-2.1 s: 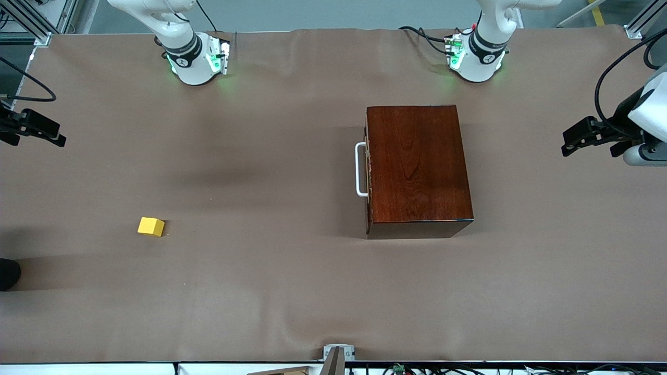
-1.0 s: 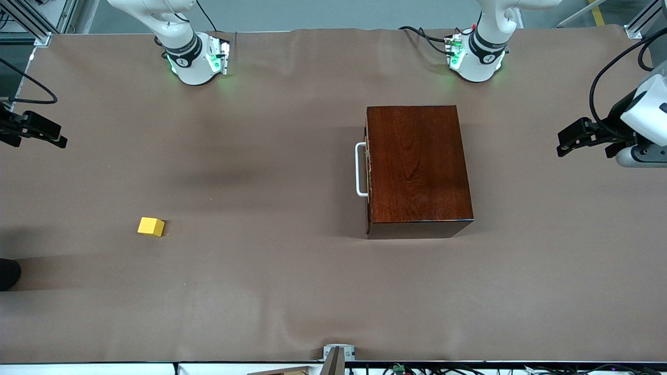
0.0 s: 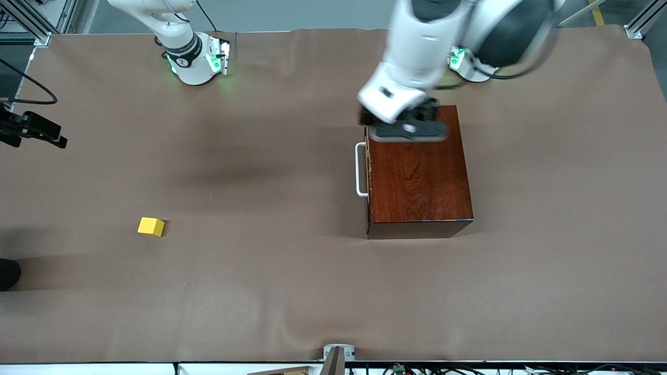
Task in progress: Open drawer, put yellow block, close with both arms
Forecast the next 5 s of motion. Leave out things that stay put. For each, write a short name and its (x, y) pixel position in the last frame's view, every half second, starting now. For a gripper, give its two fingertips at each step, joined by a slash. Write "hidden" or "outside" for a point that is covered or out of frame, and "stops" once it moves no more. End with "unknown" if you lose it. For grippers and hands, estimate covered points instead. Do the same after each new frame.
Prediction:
wooden drawer with white handle: (410, 172) (410, 172) (410, 172) (410, 172) (410, 172) (409, 172) (408, 172) (403, 172) (398, 172) (393, 172) (385, 173)
robot's left gripper: (374, 132)/(414, 131) (331, 128)/(366, 126) (324, 142)/(354, 141) (330, 155)/(359, 153) (333, 160)/(361, 158) (332, 163)/(360, 161) (331, 165)/(359, 163) (324, 169)/(351, 167) (318, 170)/(346, 168) (315, 170)/(343, 169) (311, 171)/(339, 169)
robot's right gripper: (22, 143)/(64, 144) (22, 144)/(64, 144) (22, 144)/(64, 144) (22, 144)/(64, 145) (22, 144)/(64, 145) (44, 159)/(85, 158) (67, 178)/(105, 177) (85, 191)/(120, 190) (99, 209)/(131, 210) (111, 232)/(141, 232) (133, 234)/(160, 235)

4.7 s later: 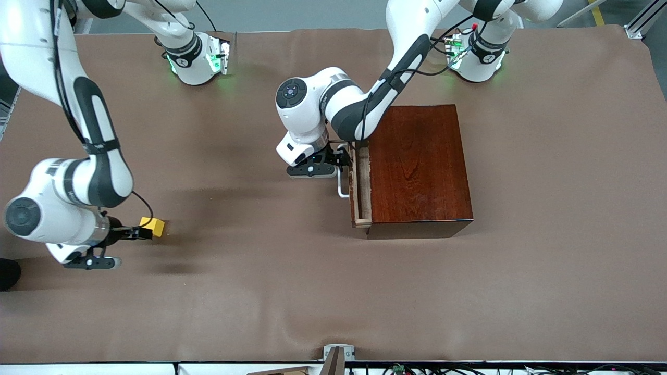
yellow block: (151, 226) (151, 226) (150, 227) (149, 227) (146, 227) (138, 224) (141, 216) hidden hidden hidden (329, 193)
wooden drawer with white handle: (392, 172) (381, 173) (373, 173) (365, 173) stops
robot's left gripper: (312, 170)/(340, 169) (300, 171)/(329, 170) (287, 169)/(316, 170) (282, 169)/(311, 170) (269, 161)/(299, 164) (292, 164)/(327, 161) (383, 147)/(424, 137) (497, 142)/(543, 136) (541, 158)/(583, 153) (547, 161)/(590, 160) (547, 162)/(590, 161)
robot's right gripper: (120, 236)/(149, 236) (137, 231)/(164, 231) (134, 228)/(161, 229) (138, 228)/(158, 227) (140, 228)/(156, 227) (126, 228)/(143, 225) (137, 215)/(155, 208) (181, 203)/(197, 188) (253, 203)/(261, 184) (315, 201)/(315, 182) (330, 199)/(329, 182)

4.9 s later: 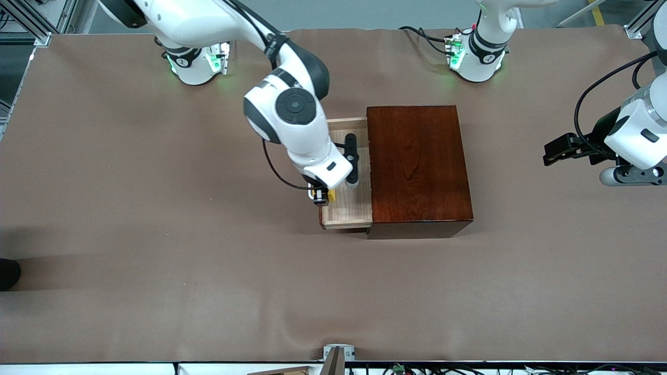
yellow block: (327, 194) (334, 190) (341, 185) (347, 181) stops
robot's left gripper: (547, 162)/(590, 161) (546, 162)/(589, 161) (546, 163)/(590, 162) (546, 163)/(589, 162) (546, 164)/(588, 163) (546, 164)/(589, 163) (541, 168)/(583, 167) (496, 172)/(538, 176) (419, 161)/(457, 173) (346, 124)/(375, 147) (299, 143)/(309, 171)
robot's right gripper: (325, 200)/(325, 183) (339, 198)/(338, 181) (344, 194)/(342, 178) (347, 190)/(345, 173) (345, 198)/(342, 171) (325, 201)/(325, 172) (248, 204)/(260, 171) (165, 213)/(189, 179) (128, 210)/(157, 177) (82, 215)/(115, 186) (57, 219)/(89, 197)

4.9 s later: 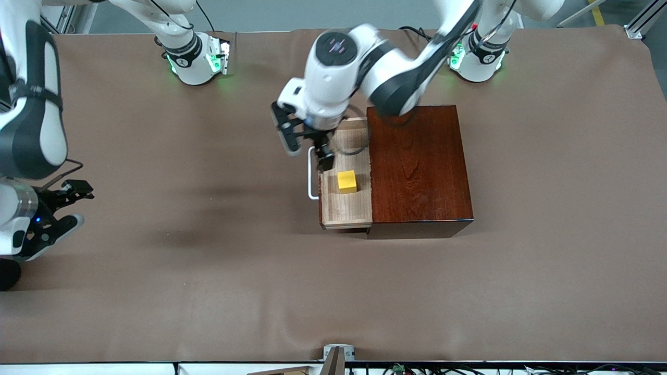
wooden drawer with white handle: (363, 173) (363, 173) (363, 173) (367, 173) (381, 173) (404, 172) (410, 172) stops
robot's left gripper: (305, 139)/(317, 168) (292, 153)/(293, 180) (310, 148)/(310, 176) (318, 148)/(317, 176) (333, 152)/(331, 179) (362, 158)/(363, 187) (365, 159)/(365, 188) (337, 168)/(341, 194) (338, 157)/(363, 179) (441, 181)/(486, 195) (513, 169)/(559, 175)
robot's right gripper: (57, 219)/(89, 196) (59, 221)/(89, 200) (59, 220)/(89, 200) (71, 214)/(103, 198) (83, 206)/(118, 195) (58, 184)/(97, 178) (36, 153)/(77, 153) (36, 139)/(77, 139) stops

